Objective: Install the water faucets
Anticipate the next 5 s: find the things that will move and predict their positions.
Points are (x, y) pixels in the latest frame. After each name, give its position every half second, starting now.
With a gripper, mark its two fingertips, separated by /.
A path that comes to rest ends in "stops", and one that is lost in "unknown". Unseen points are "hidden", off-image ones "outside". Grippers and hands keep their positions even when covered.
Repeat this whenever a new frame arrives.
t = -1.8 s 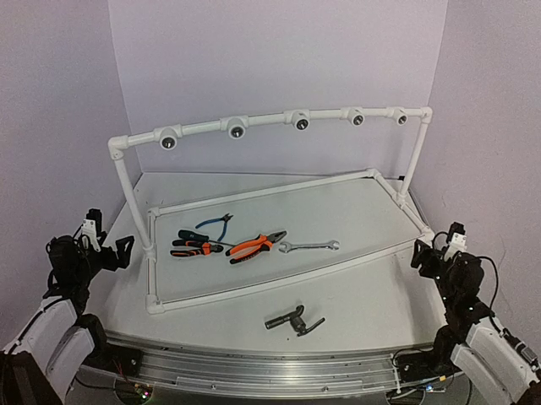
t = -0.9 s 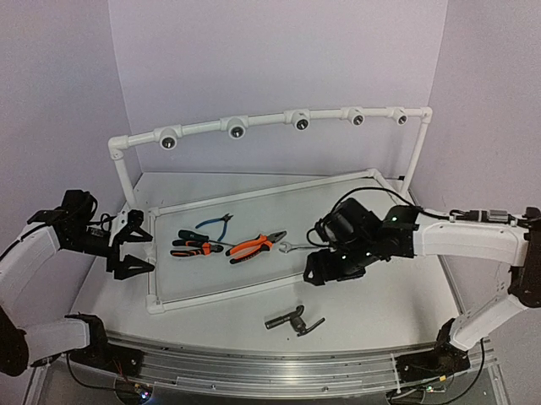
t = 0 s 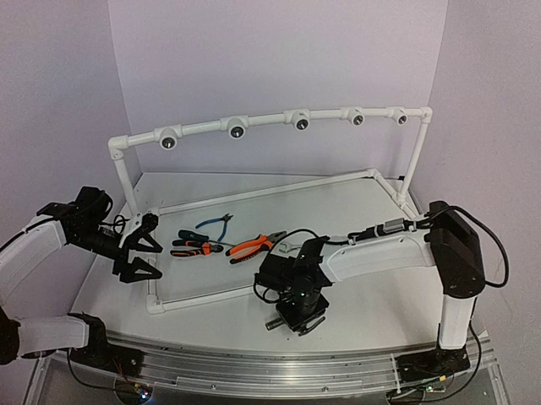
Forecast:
dark metal faucet: (295, 321) (295, 313) (271, 256) (247, 215) (240, 207) (244, 204) (242, 206) (242, 204) (258, 196) (270, 190) (273, 182)
robot's left gripper: (160, 249)/(160, 274) (163, 243)/(163, 266) (189, 234)/(187, 255) (223, 205)/(229, 218) (232, 205)/(233, 207) (228, 202)/(228, 207) (226, 202)/(224, 208) (225, 201)/(222, 207) (231, 167)/(222, 199) (216, 103)/(227, 130) (203, 124)/(211, 139)
robot's right gripper: (292, 327)/(305, 320) (293, 325)/(303, 320) (279, 261)/(290, 256) (247, 211)/(259, 207) (243, 208)/(255, 203) (235, 222)/(265, 199) (232, 222)/(251, 202) (230, 209)/(233, 204) (243, 204)/(250, 199) (265, 190)/(273, 186) (266, 190)/(274, 186)

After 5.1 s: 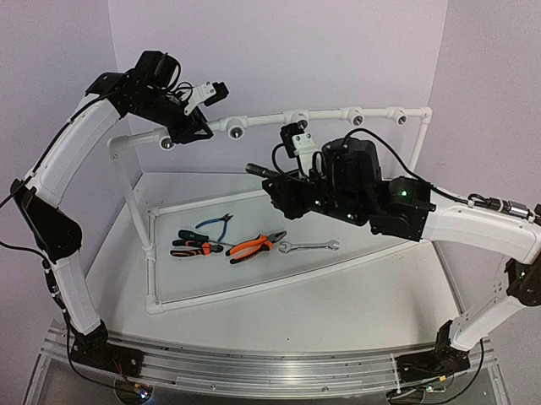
dark metal faucet: (274, 181) (269, 166) (268, 166) (267, 165) (264, 167) (259, 168) (254, 168) (252, 172) stops
white pipe frame with threaded sockets: (269, 197) (270, 201) (273, 209) stops
robot's left gripper: (205, 125)/(211, 136) (208, 131)/(211, 138) (212, 140)/(216, 145) stops
robot's right gripper: (266, 184)/(275, 181) (262, 168)/(271, 165) (260, 160)/(270, 158) (261, 163)/(272, 161) (260, 166)/(271, 164) (257, 163)/(268, 161) (251, 160)/(263, 159) (246, 166)/(257, 167) (240, 168)/(250, 171) (244, 167)/(253, 169) (244, 166)/(254, 168)

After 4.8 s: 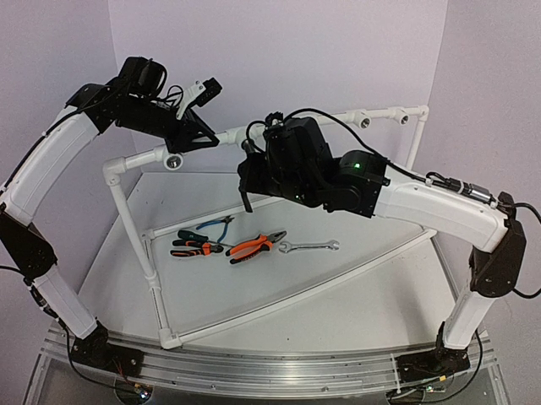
dark metal faucet: (250, 173) (252, 171) (254, 170) (254, 166) (252, 161) (251, 159) (246, 157) (236, 159) (233, 161) stops
white pipe frame with threaded sockets: (273, 210) (273, 210) (273, 210) (272, 208) (270, 205) (268, 203) (265, 200) stops
robot's left gripper: (214, 137)/(217, 142) (214, 137)/(217, 142) (214, 136)/(217, 142) (214, 135)/(217, 142) (223, 125)/(226, 137) (213, 130)/(216, 148) (206, 119)/(215, 142) (203, 124)/(209, 135) stops
robot's right gripper: (244, 167)/(253, 169) (245, 166)/(255, 168) (247, 164)/(258, 165) (248, 163)/(258, 164) (249, 141)/(259, 144) (247, 144)/(257, 147) (241, 146)/(252, 145) (231, 145)/(242, 141) (230, 147)/(240, 143) (230, 152)/(240, 153) (229, 149)/(235, 156)

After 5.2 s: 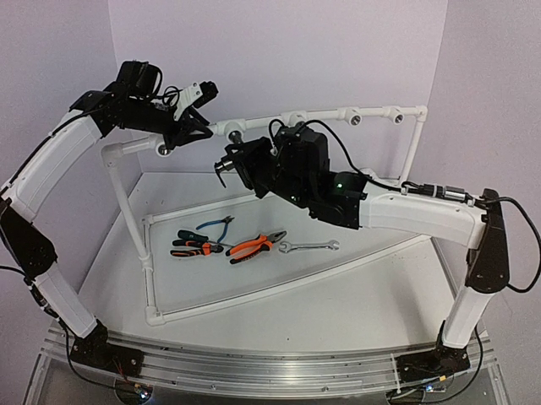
dark metal faucet: (232, 156) (236, 154) (239, 152) (241, 151) (243, 150) (245, 149) stops
white pipe frame with threaded sockets: (265, 199) (268, 199) (271, 197) (272, 197) stops
robot's left gripper: (208, 126)/(211, 134) (209, 123)/(214, 140) (202, 133)/(201, 168) (223, 143)/(229, 174) (233, 153)/(235, 161) (236, 156)/(237, 161) (236, 152)/(237, 157) stops
robot's right gripper: (232, 149)/(236, 157) (234, 147)/(237, 155) (241, 143)/(243, 152) (241, 143)/(243, 152) (243, 141)/(245, 150) (247, 142)/(249, 151) (264, 129)/(267, 145) (280, 124)/(296, 142) (256, 167)/(273, 136) (253, 159)/(256, 140) (254, 150)/(255, 142)

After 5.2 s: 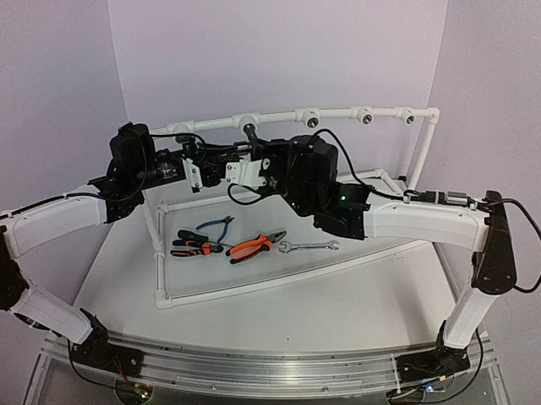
dark metal faucet: (247, 145) (248, 141) (252, 137) (260, 135) (265, 136) (265, 138) stops
robot's left gripper: (234, 148)/(235, 154) (217, 126)/(225, 159) (202, 122)/(213, 158) (204, 126)/(214, 161) (222, 133)/(228, 167) (246, 126)/(248, 153) (255, 131)/(255, 137) stops
robot's right gripper: (255, 150)/(256, 141) (252, 147)/(257, 139) (253, 145)/(261, 140) (254, 142)/(261, 145) (255, 141)/(258, 147) (256, 141)/(257, 148) (256, 142)/(257, 149) (258, 134)/(266, 157) (272, 145)/(298, 147) (264, 161)/(278, 126) (258, 157)/(259, 130)

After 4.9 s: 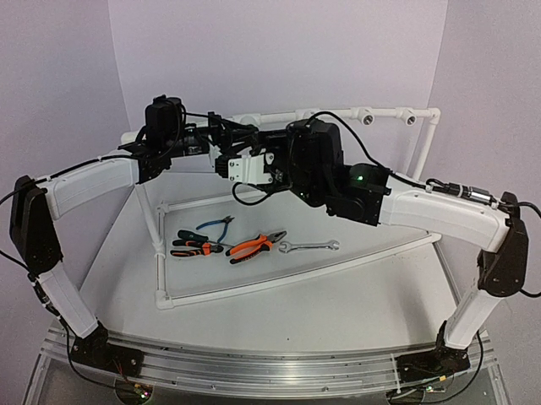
dark metal faucet: (265, 141) (265, 141) (265, 141) (266, 144) (265, 152) (260, 155) (255, 155) stops
robot's left gripper: (256, 132)/(255, 138) (255, 132)/(255, 138) (255, 130)/(254, 139) (238, 118)/(237, 155) (218, 115)/(222, 153) (214, 124)/(218, 162) (210, 121)/(216, 160) (210, 121)/(215, 160) (202, 116)/(209, 155) (162, 99)/(177, 135) (145, 99)/(162, 133)
robot's right gripper: (257, 162)/(258, 134) (266, 147)/(266, 128) (265, 147)/(266, 135) (264, 150)/(270, 139) (257, 155)/(268, 151) (251, 152)/(259, 158) (247, 152)/(256, 166) (249, 132)/(261, 159) (292, 136)/(317, 155) (255, 194)/(251, 146) (266, 179)/(243, 152)

